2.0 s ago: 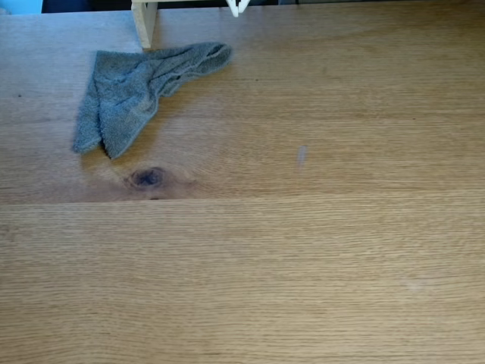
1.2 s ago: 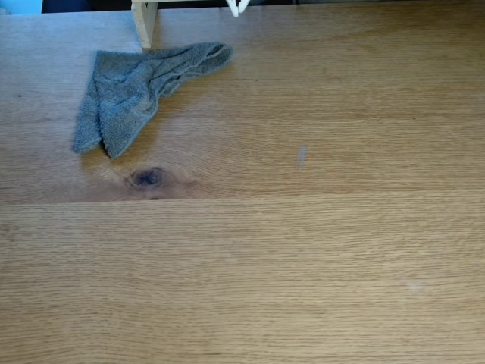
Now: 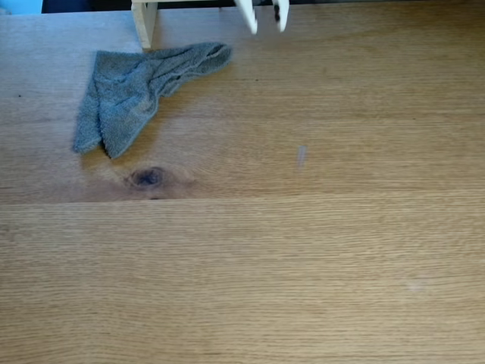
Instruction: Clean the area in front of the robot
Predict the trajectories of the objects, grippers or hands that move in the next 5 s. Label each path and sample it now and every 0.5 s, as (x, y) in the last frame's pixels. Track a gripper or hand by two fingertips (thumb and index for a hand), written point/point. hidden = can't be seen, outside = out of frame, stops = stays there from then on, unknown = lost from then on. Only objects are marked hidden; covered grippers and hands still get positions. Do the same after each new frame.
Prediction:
gray cloth: (136, 89) (136, 89) (136, 89) (130, 92) (119, 98) (153, 94) (251, 80) (295, 119) (313, 135) (313, 135) (309, 149)
white robot gripper: (254, 33)/(282, 31) (199, 52)/(244, 50) (144, 71)/(206, 68) (110, 85)/(168, 85) (113, 91)/(138, 94) (143, 80)/(157, 78) (229, 57)/(248, 51) (278, 106)/(293, 98) (297, 128)/(311, 119) (298, 132)/(311, 123) (294, 148)/(307, 140)
human hand: outside outside outside (406, 17)/(400, 36) (433, 26)/(424, 39) (477, 4)/(460, 11) outside outside outside outside outside

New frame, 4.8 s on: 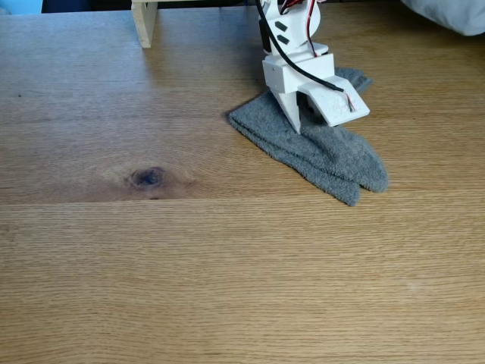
gray cloth: (314, 135) (301, 171) (288, 206) (280, 206) (279, 152) (282, 109) (293, 155) (287, 195) (293, 166) (253, 128) (154, 106)
white robot gripper: (299, 134)/(311, 126) (287, 168)/(300, 160) (275, 202)/(289, 195) (268, 203)/(282, 195) (269, 152)/(284, 145) (274, 108)/(288, 102) (278, 141)/(292, 134) (274, 183)/(288, 176) (282, 162)/(296, 155) (241, 115)/(256, 112) (141, 86)/(156, 86)

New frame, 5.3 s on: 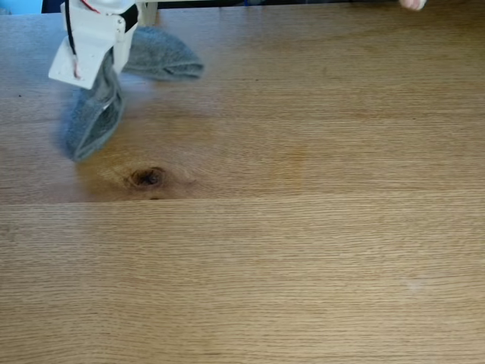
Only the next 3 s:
gray cloth: (118, 82) (113, 96) (111, 105) (108, 115) stops
white robot gripper: (104, 74)/(118, 73) (105, 83)/(118, 86) (148, 65)/(158, 65) (191, 47)/(199, 44) (222, 34)/(227, 30) (225, 23)/(230, 18) (234, 20)/(239, 15)
human hand: (418, 2)/(412, 8) (409, 5)/(407, 18) outside outside outside outside outside

